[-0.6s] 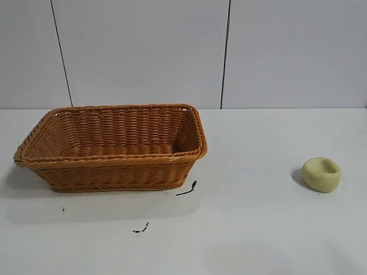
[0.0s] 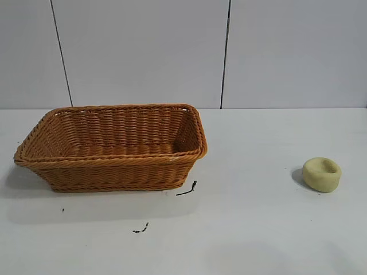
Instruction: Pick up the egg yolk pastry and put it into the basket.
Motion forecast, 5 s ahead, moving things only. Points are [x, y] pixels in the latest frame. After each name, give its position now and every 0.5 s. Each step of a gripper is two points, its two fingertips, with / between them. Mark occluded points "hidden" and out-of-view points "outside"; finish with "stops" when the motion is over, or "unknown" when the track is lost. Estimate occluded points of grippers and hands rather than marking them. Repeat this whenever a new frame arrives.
pale yellow egg yolk pastry: [321, 175] [321, 175] [321, 175] [321, 175] [321, 175] [321, 175] [321, 175] [325, 158] [334, 99] [295, 64] [182, 77]
black robot gripper: outside outside outside [339, 128]/[366, 127] [304, 155]/[361, 153] [294, 176]/[348, 174] [301, 185]/[343, 182] [319, 169]/[336, 162] [328, 110]/[345, 104] [288, 75]/[305, 68] [178, 88]/[192, 78]

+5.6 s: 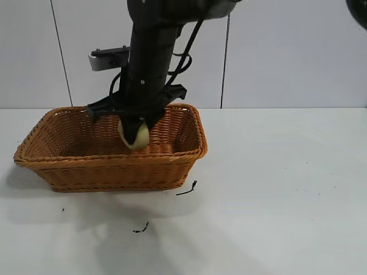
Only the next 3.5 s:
pale yellow egg yolk pastry: [134, 133] [132, 144] [131, 150] stops
black robot gripper: [131, 144]/[142, 135] [116, 148]/[153, 131] [136, 125]/[183, 110] [184, 81]/[228, 76] [238, 59]/[283, 58] [273, 49]/[319, 49] outside outside

